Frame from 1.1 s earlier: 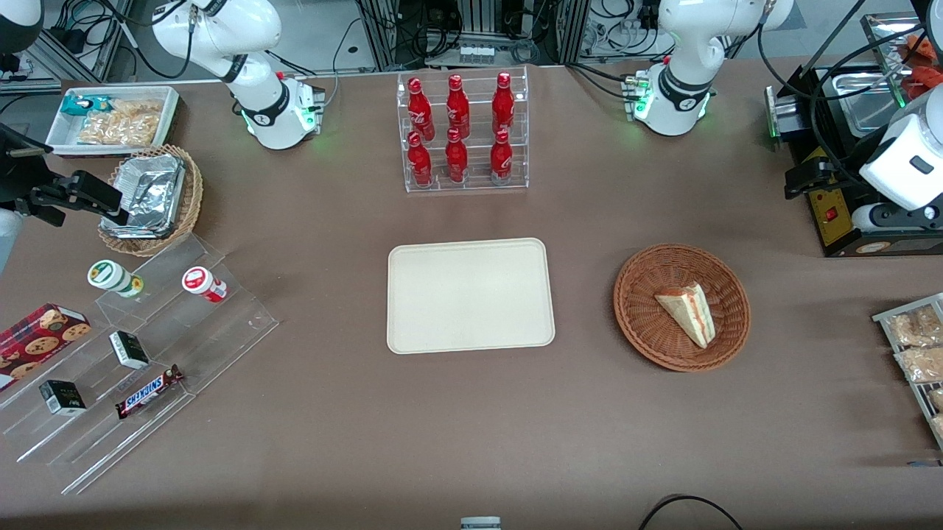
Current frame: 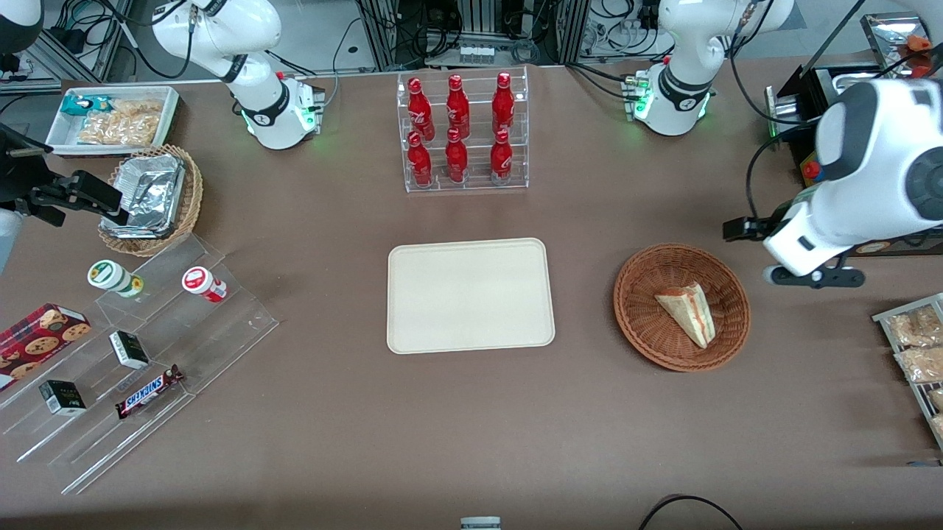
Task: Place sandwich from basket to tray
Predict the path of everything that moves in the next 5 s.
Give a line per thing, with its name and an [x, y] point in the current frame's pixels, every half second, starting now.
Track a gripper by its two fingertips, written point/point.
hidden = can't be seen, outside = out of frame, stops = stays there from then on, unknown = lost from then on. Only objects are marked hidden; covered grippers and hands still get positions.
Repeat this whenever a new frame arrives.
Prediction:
triangular sandwich: [688, 314] [688, 314] [688, 314] [688, 314] [688, 314] [680, 306] [648, 302] [581, 304] [517, 302] [484, 302] [472, 301]
gripper: [729, 236]/[781, 237] [701, 262]/[747, 259] [684, 287]/[721, 270] [680, 304]/[708, 279] [675, 312]/[699, 287] [679, 308]/[687, 301] [653, 285]/[659, 282] [577, 282]/[584, 281] [512, 278]/[519, 277] [479, 280]/[485, 278] [467, 282]/[474, 281]

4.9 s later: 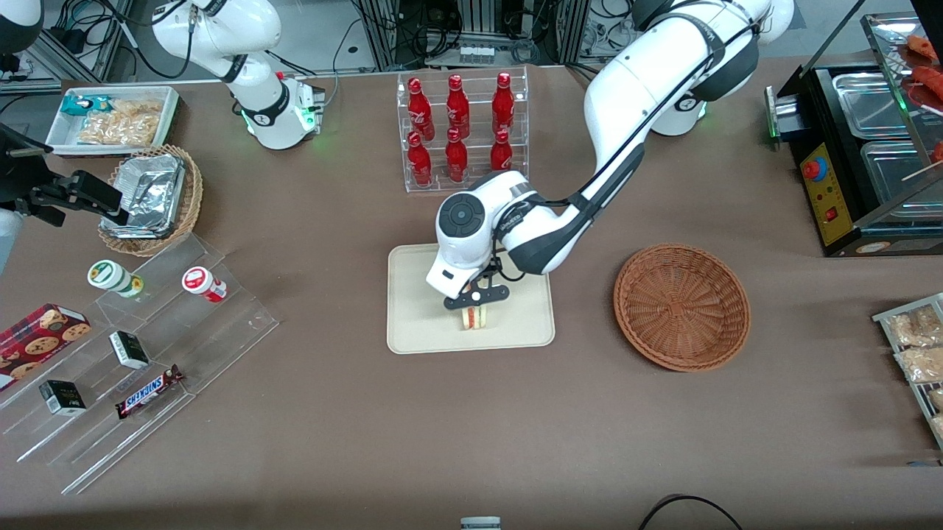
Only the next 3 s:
gripper: [468, 283]/[475, 281] [461, 276]/[468, 275] [446, 283]/[479, 277] [452, 277]/[496, 267] [483, 267]/[526, 253] [568, 274]/[614, 256] [630, 252]/[680, 239]

